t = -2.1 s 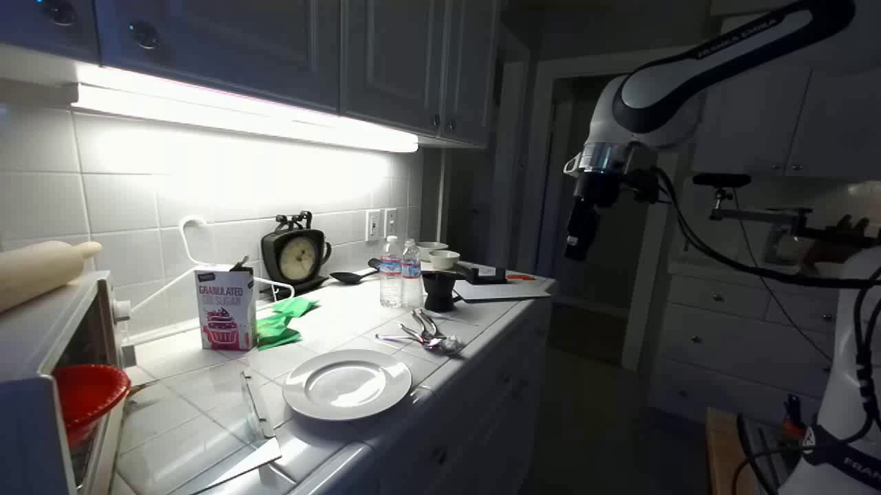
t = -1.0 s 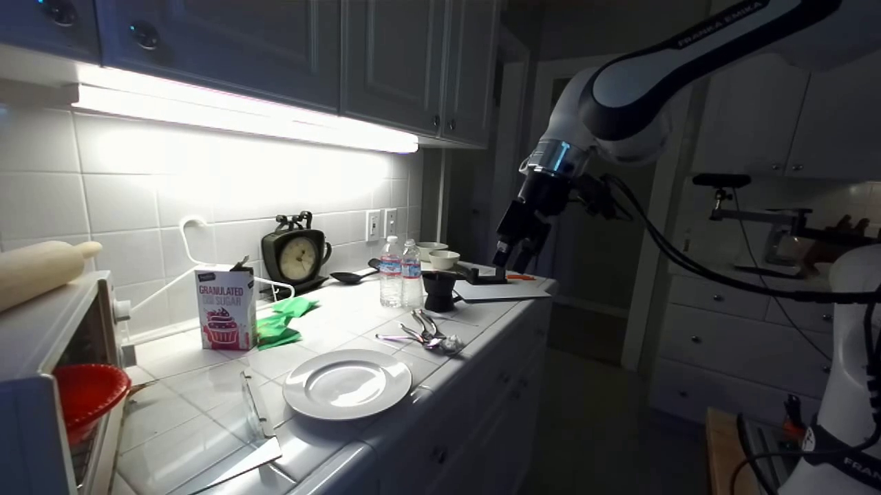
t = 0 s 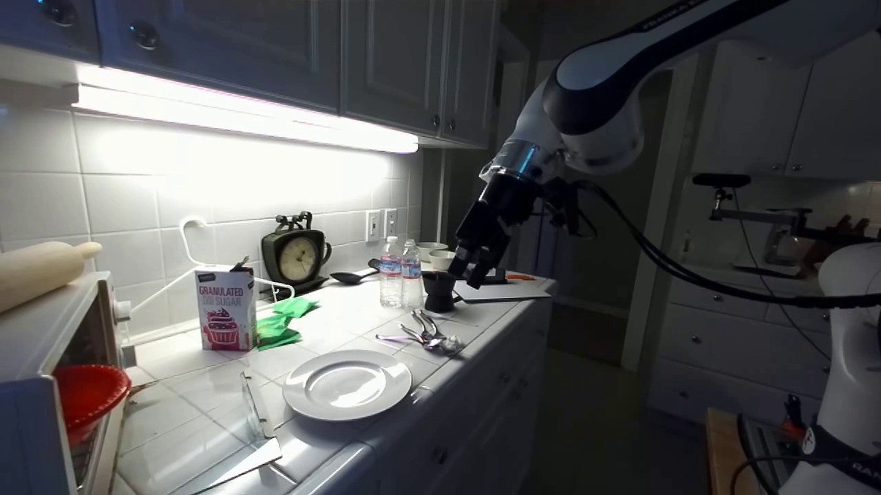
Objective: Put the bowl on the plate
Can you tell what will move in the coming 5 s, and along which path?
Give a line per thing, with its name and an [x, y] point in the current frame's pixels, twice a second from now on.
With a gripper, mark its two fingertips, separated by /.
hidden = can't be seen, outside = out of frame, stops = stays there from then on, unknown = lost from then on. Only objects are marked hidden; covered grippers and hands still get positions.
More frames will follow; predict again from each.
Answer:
gripper: [472, 286]/[454, 275] [437, 282]/[413, 260] [355, 290]/[334, 257] [312, 328]/[291, 299] [293, 340]/[268, 311] [296, 328]/[261, 300] [261, 355]/[218, 326] [225, 376]/[175, 343] [203, 387]/[146, 352] [166, 396]/[104, 358] [139, 421]/[85, 395]

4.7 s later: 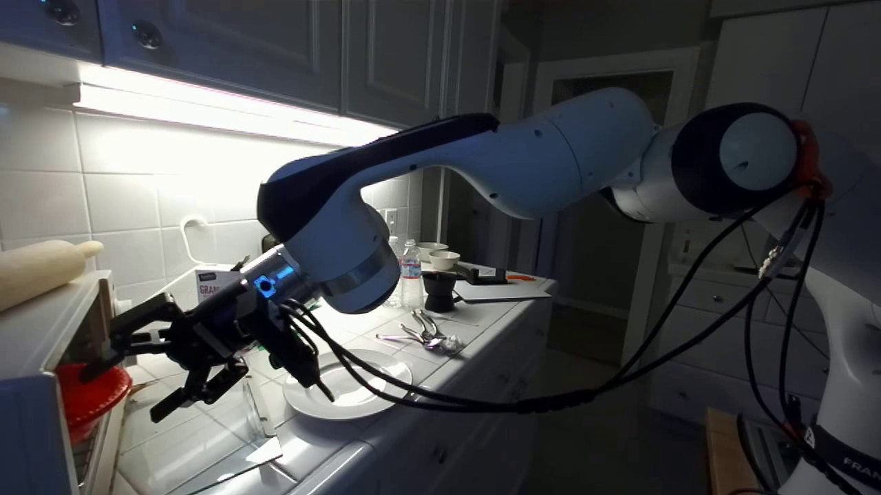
red plastic bowl: [76, 403] [76, 401] [75, 397] [83, 384] [107, 345] [164, 313] [211, 292] [261, 281] [305, 305] [317, 337] [329, 352]
gripper: [154, 414]/[89, 379] [129, 414]/[92, 397] [119, 393]/[112, 390] [124, 376]/[122, 375] [156, 335]/[155, 334] [211, 305]/[210, 304] [254, 289]/[253, 288] [293, 281]/[293, 279] [338, 306]/[338, 305] [352, 337]/[352, 336] [365, 351]/[364, 349]

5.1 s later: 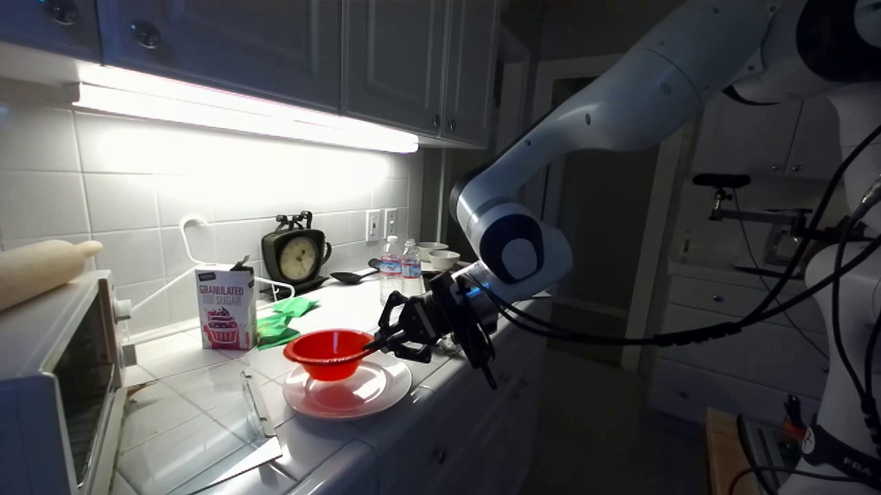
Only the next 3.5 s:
red plastic bowl: [330, 353] [334, 359] [337, 365] stops
gripper: [367, 352]/[366, 351] [376, 359]/[374, 357] [383, 367]/[369, 344] [392, 353]/[368, 308] [395, 330]/[373, 284] [409, 339]/[379, 303] [414, 328]/[384, 306] [415, 314]/[387, 296]

